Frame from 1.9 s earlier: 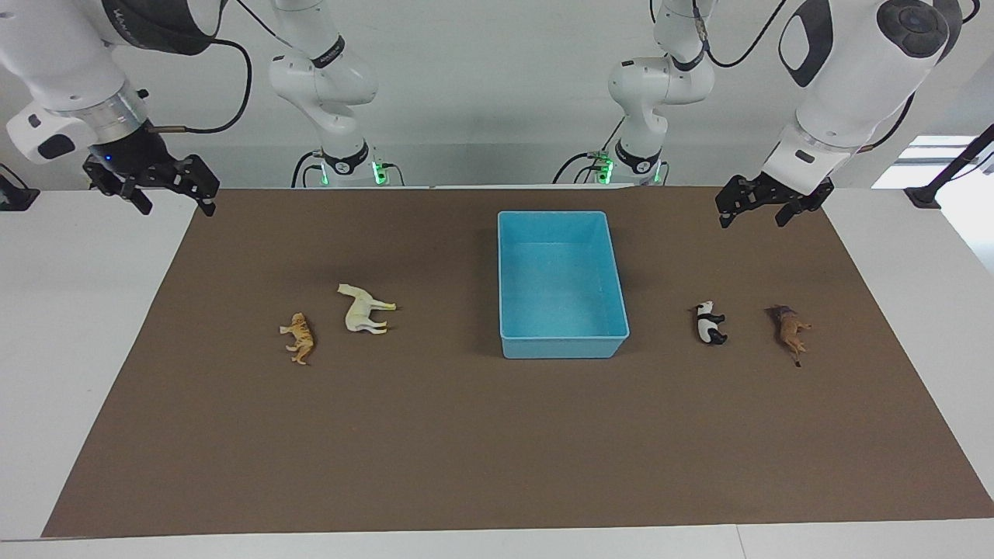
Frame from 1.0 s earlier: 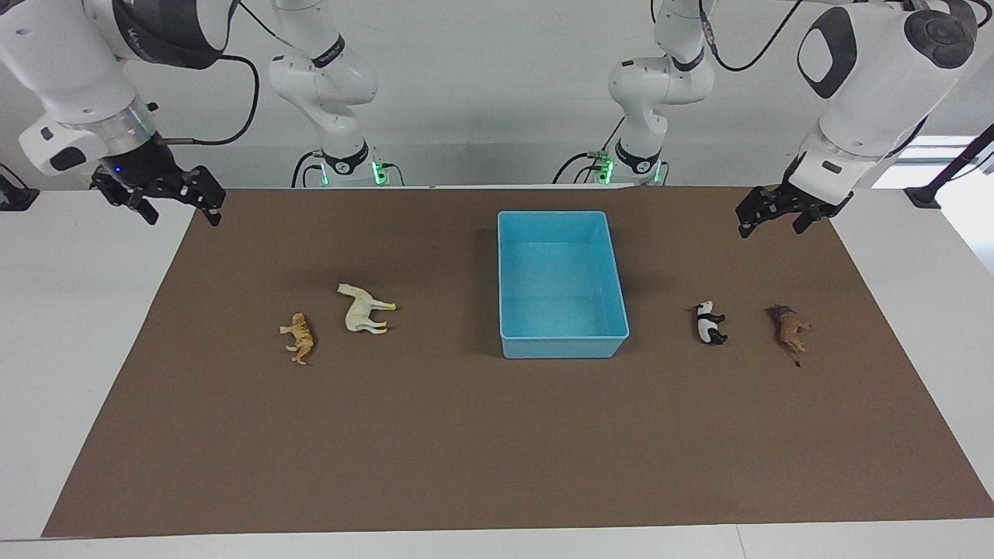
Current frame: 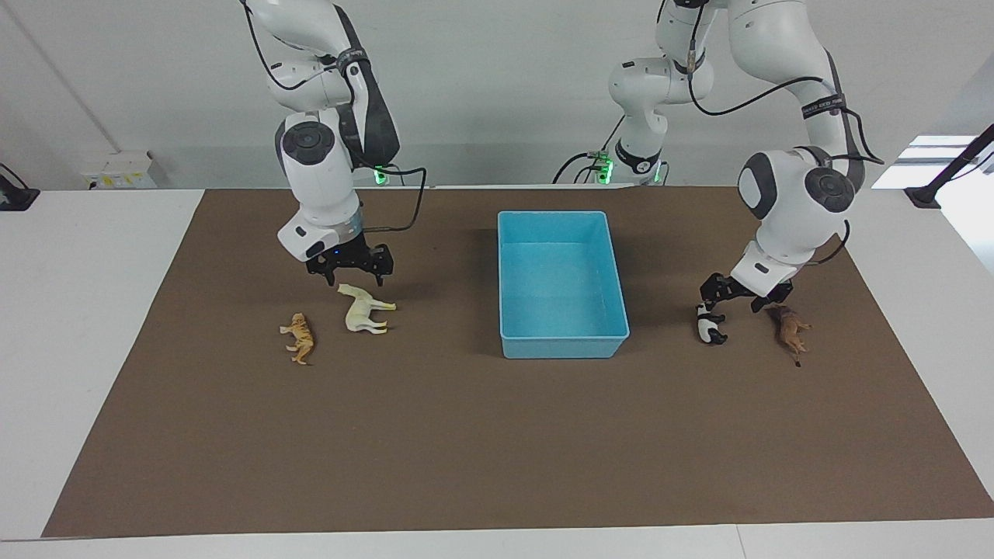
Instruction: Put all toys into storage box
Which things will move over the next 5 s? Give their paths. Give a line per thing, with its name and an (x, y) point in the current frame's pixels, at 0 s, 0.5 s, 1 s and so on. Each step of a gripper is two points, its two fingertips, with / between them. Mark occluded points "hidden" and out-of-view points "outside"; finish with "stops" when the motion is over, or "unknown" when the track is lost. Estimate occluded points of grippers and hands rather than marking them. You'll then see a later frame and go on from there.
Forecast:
cream toy horse: (365, 309) (365, 309) (365, 309) (365, 309) (365, 312) (365, 313) (409, 291) (496, 268) (555, 280) (551, 294) (550, 293)
black and white toy panda: (710, 323) (710, 323) (710, 323) (705, 321) (653, 282) (573, 288) (532, 293) (519, 293) stops
robot's left gripper: (712, 308)/(754, 308) (693, 314)/(734, 315) (690, 322)/(729, 323) (698, 322)/(721, 322) (652, 282)/(676, 277) (560, 276)/(586, 267) (624, 268)/(666, 257) (770, 271)/(818, 271) (786, 314)/(833, 317) (787, 319)/(833, 322) (776, 320)/(820, 323)
robot's right gripper: (336, 285)/(380, 286) (337, 299)/(380, 298) (331, 309)/(372, 309) (332, 310)/(373, 310) (342, 315)/(382, 314) (356, 319)/(373, 318) (353, 312)/(372, 311) (496, 261)/(517, 260) (544, 278)/(569, 277) (504, 269)/(550, 273) (337, 344)/(387, 340)

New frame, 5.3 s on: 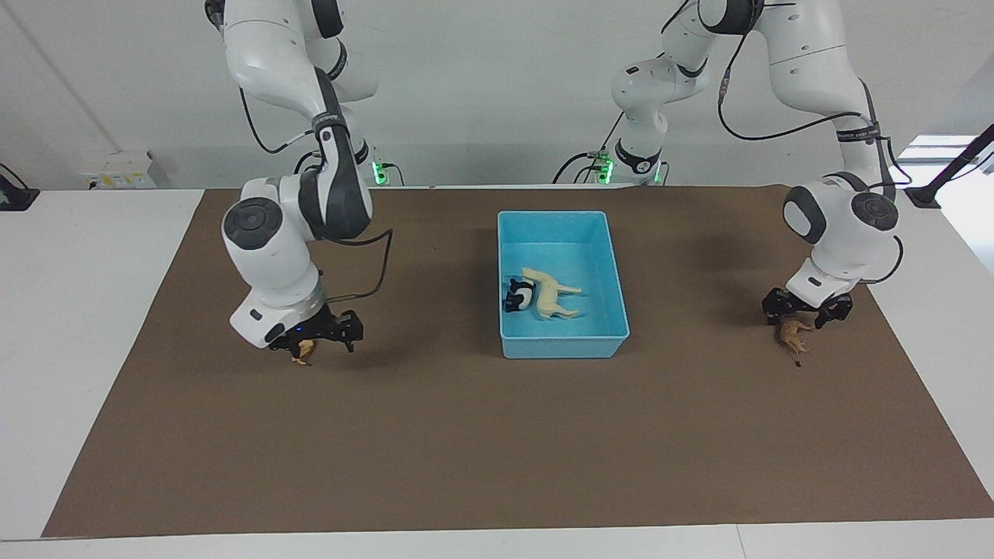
orange toy tiger: (300, 337) (300, 337) (301, 339) (301, 340) (300, 335) (391, 302) (505, 288) (531, 292) (528, 298) stops
brown toy lion: (791, 329) (791, 327) (739, 303) (645, 282) (592, 289) (598, 293) stops
robot's left gripper: (775, 321)/(818, 323) (781, 323)/(811, 324) (750, 296)/(779, 293) (596, 277)/(621, 265) (582, 276)/(618, 257) (699, 230)/(744, 221) (719, 233)/(767, 228) (728, 223)/(776, 220) (718, 224)/(767, 223) (720, 223)/(770, 222) (710, 233)/(763, 234)
robot's right gripper: (285, 360)/(331, 353) (277, 347)/(321, 339) (287, 349)/(323, 342) (300, 347)/(317, 344) (306, 330)/(324, 327) (475, 272)/(493, 271) (542, 278)/(558, 277) (525, 273)/(569, 275) (363, 309)/(417, 312) (193, 280)/(251, 280) (182, 207)/(239, 209)

